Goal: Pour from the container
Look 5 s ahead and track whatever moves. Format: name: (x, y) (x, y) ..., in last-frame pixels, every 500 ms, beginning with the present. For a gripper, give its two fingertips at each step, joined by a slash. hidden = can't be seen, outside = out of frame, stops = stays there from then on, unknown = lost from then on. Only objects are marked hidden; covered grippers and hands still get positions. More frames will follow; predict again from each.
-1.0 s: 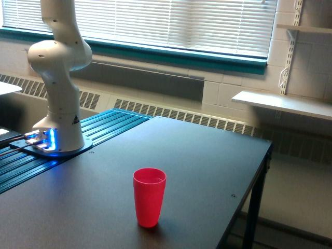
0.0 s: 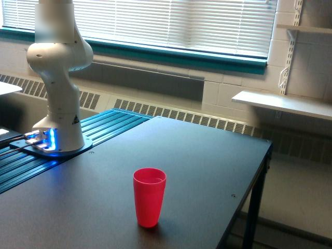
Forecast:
clear plastic cup: hidden (247, 5) (238, 8) (219, 15) (200, 28) (183, 44) (173, 63) (161, 80) (148, 96) (138, 111) (132, 123)
wrapped candies: hidden (232, 10) (224, 12) (205, 21) (186, 35) (172, 51) (163, 71) (151, 87) (139, 102) (129, 116) (123, 128)
gripper: outside outside (237, 5)/(237, 7) (218, 11)/(219, 13) (197, 27)/(198, 29) (182, 42)/(183, 43) (174, 59)/(175, 61) (162, 79)/(164, 80) (150, 93)/(151, 94) (138, 105)/(140, 106) (134, 117)/(136, 118)

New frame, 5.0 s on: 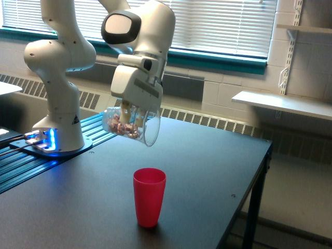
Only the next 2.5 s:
clear plastic cup: (132, 123) (129, 131) (123, 134) (125, 137) (130, 138) (132, 136)
wrapped candies: (123, 128) (121, 135) (121, 142) (132, 155) (134, 153) hidden
gripper: (134, 117)/(136, 118) (129, 126)/(131, 127) (123, 128)/(125, 129) (124, 132)/(125, 132) (130, 133)/(132, 133) (131, 132)/(133, 132)

